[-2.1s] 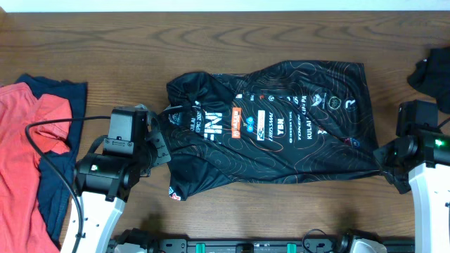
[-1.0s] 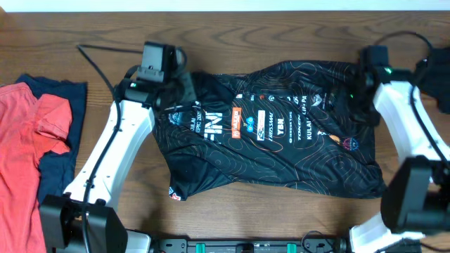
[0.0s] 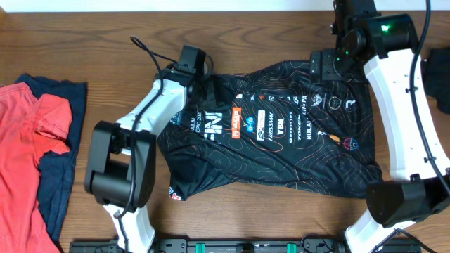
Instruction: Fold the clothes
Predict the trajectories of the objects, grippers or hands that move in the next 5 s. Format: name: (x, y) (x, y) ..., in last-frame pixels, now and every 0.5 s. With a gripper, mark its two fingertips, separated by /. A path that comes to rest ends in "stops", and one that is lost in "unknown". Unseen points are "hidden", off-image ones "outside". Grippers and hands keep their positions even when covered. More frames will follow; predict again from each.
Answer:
black printed jersey: (273, 132) (273, 132) (264, 124) (260, 127) (260, 128) (260, 128) (260, 128) (260, 128) (260, 128) (260, 127) (263, 120)
robot's left gripper: (207, 97)/(221, 95) (216, 92)/(217, 92) (194, 34)/(195, 34) (179, 33)/(180, 33) (195, 42)/(195, 42) (194, 47)/(195, 47) (202, 49)/(202, 49) (204, 49)/(204, 49) (204, 50)/(204, 49) (204, 50)/(204, 50) (197, 47)/(198, 47)
robot's right gripper: (316, 75)/(356, 75) (320, 76)/(354, 76) (318, 76)/(356, 76) (317, 71)/(356, 72) (321, 61)/(356, 61) (331, 55)/(360, 56) (327, 43)/(357, 45) (321, 57)/(340, 57) (311, 60)/(329, 60) (319, 60)/(319, 60) (335, 51)/(335, 51)

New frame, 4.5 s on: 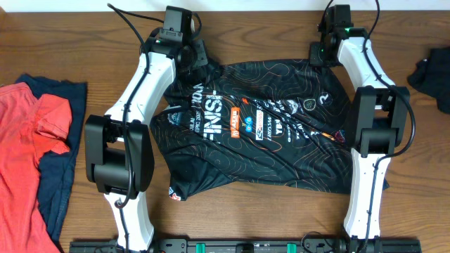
black printed jersey: (260, 127) (263, 120) (264, 113) (262, 107) (262, 101) (264, 97) (265, 111) (267, 119) (266, 124) stops
robot's left gripper: (204, 50)/(204, 50) (197, 47)/(198, 47) (194, 41)/(195, 41) (166, 19)/(167, 19) (169, 12)/(169, 12) (173, 1)/(173, 1) (175, 48)/(176, 47) (175, 73)/(176, 73) (177, 75)/(178, 75) (185, 100)/(185, 99) (188, 99)/(189, 99)
robot's right gripper: (319, 60)/(319, 60) (335, 51)/(335, 51) (350, 22)/(350, 22) (350, 23)/(350, 23) (364, 17)/(364, 17) (374, 16)/(374, 16) (370, 45)/(370, 45) (375, 56)/(375, 56) (363, 78)/(363, 78) (358, 76)/(358, 76) (357, 84)/(357, 84)

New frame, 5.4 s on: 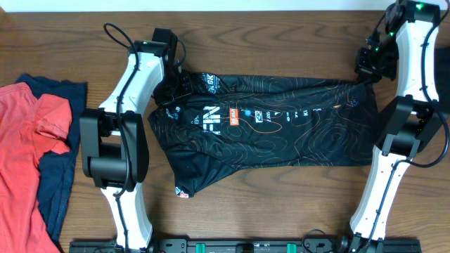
black printed jersey: (266, 124) (267, 124) (266, 125) (266, 126) (264, 126) (265, 124) (271, 117) (273, 112) (270, 118) (267, 121) (267, 122)
robot's right gripper: (358, 83)/(358, 83) (363, 75)/(363, 75) (351, 104)/(351, 104) (370, 90)/(370, 90) (336, 80)/(336, 80) (342, 84)/(342, 84) (354, 30)/(354, 30) (343, 10)/(343, 10) (338, 42)/(338, 42) (345, 70)/(345, 70) (329, 89)/(359, 88)

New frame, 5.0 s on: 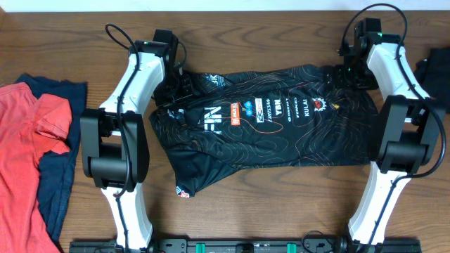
robot's left gripper: (189, 100)/(190, 100) (172, 90)/(200, 84) (155, 61)/(170, 58) (152, 85)/(170, 84) (161, 136)/(179, 135) (173, 155)/(192, 153) (175, 168)/(195, 165) (176, 171)/(197, 167) (176, 170)/(199, 167) (175, 171)/(199, 167) (175, 183)/(200, 178)
robot's right gripper: (329, 89)/(359, 88) (333, 64)/(366, 63) (343, 41)/(380, 39) (342, 45)/(389, 38) (306, 93)/(349, 88) (304, 145)/(340, 146) (343, 146)/(374, 163) (356, 160)/(381, 183) (370, 150)/(386, 168) (380, 152)/(380, 152) (380, 151)/(380, 151)

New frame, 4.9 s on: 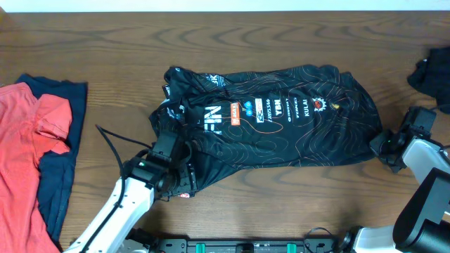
black printed jersey: (267, 122) (267, 122) (267, 122) (267, 119) (268, 115) (265, 109) (262, 105) (262, 103) (262, 98) stops
robot's left gripper: (173, 181)/(198, 176) (186, 171)/(210, 167) (204, 171)/(204, 171) (210, 142)/(211, 142) (200, 133)/(201, 133) (187, 125)/(187, 124) (176, 108)/(176, 108) (177, 91)/(178, 91) (170, 85)/(170, 85) (175, 84)/(176, 84) (171, 73)/(172, 73)
robot's right gripper: (380, 151)/(380, 151) (380, 151)/(380, 151) (379, 151)/(379, 151) (373, 153)/(373, 153) (382, 144)/(382, 144) (389, 129)/(389, 129) (378, 120)/(378, 120) (373, 108)/(373, 108) (361, 86)/(361, 86) (345, 84)/(345, 84) (354, 66)/(354, 66)

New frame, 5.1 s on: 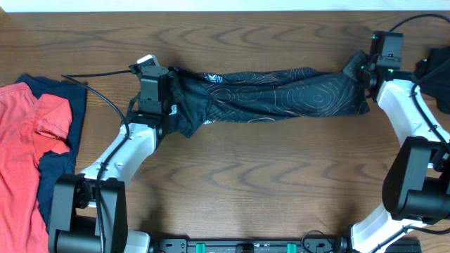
robot's left gripper: (170, 73)/(170, 73) (164, 79)/(166, 78) (158, 89)/(176, 81) (164, 88)/(182, 80) (143, 88)/(165, 76) (146, 92)/(161, 80) (153, 95)/(167, 83) (158, 96)/(170, 84) (158, 96)/(170, 84) (159, 99)/(171, 86) (159, 100)/(171, 87)
robot's right gripper: (356, 66)/(356, 66) (356, 66)/(356, 66) (332, 62)/(352, 78) (339, 41)/(368, 57) (336, 65)/(366, 80) (329, 71)/(358, 85) (337, 94)/(360, 111) (342, 88)/(363, 105) (365, 83)/(387, 100) (351, 88)/(370, 102) (345, 89)/(357, 96)

